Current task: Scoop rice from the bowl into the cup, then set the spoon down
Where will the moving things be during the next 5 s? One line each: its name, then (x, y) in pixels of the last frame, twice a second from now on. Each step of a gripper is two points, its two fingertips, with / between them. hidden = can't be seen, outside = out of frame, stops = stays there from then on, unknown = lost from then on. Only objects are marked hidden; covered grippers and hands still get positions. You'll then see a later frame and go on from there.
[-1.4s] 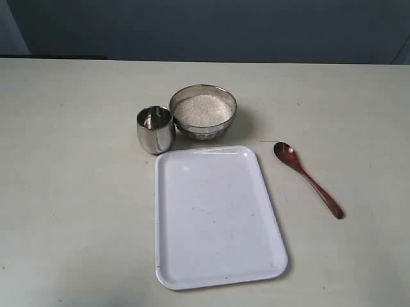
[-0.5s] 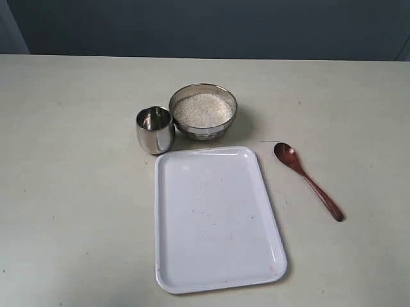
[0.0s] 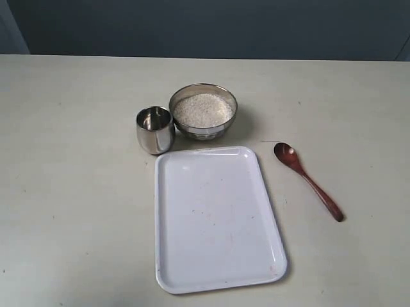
dark red wooden spoon: (308, 180) (308, 180) (308, 180) (308, 180) (308, 180) (308, 180) (309, 169) (311, 139) (305, 102) hidden (227, 84)
robot's right gripper: outside outside (341, 196)/(341, 196) (337, 195)/(337, 195) (328, 198)/(348, 189) (321, 211)/(347, 198) (329, 218)/(338, 214) (342, 196)/(351, 190) (349, 114)/(351, 102) (303, 74)/(299, 63) (262, 59)/(258, 49)

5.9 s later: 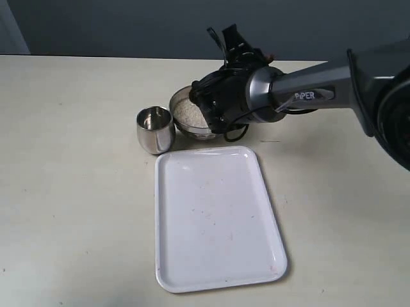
dark red wooden spoon: (234, 86) (229, 95) (229, 105) (233, 106) (235, 113) (234, 108) (233, 103) (209, 101) (195, 106) (182, 109) (184, 103)
robot's right gripper: (266, 69)/(261, 59) (262, 84)/(258, 75) (264, 102)/(260, 93) (269, 110)/(268, 100) (272, 128)/(272, 118) (279, 131)/(279, 121) (268, 119)/(269, 109) (246, 119)/(248, 109) (230, 120)/(231, 110) (219, 123)/(219, 113) (224, 112)/(224, 102)

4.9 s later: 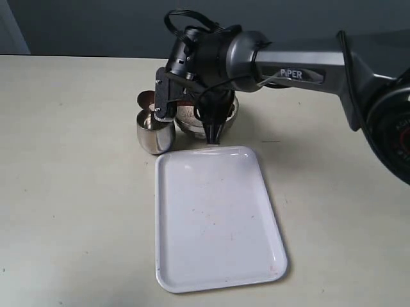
dark red wooden spoon: (184, 104) (182, 101) (181, 99) (182, 97) (184, 97) (185, 99) (185, 102) (183, 103) (185, 105) (194, 112) (203, 119)
robot's right gripper: (223, 114)/(224, 103) (221, 109)/(222, 98) (221, 106)/(222, 96) (222, 107)/(223, 97) (223, 104)/(224, 94) (229, 118)/(230, 107) (226, 109)/(227, 99) (224, 105)/(225, 95) (226, 103)/(226, 93) (229, 110)/(229, 99) (237, 113)/(240, 102)

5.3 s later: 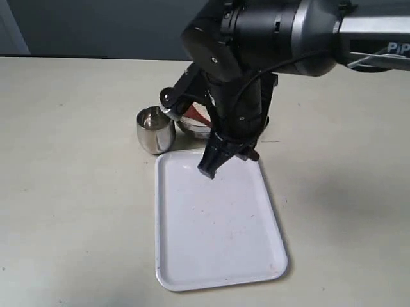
dark red wooden spoon: (208, 123) (208, 175) (208, 187) (210, 203) (206, 211) stops
robot's right gripper: (241, 159)/(248, 149) (235, 216)/(243, 207) (235, 227)/(242, 218) (240, 244)/(257, 221) (271, 215)/(271, 215) (292, 96)/(293, 96) outside outside outside outside outside

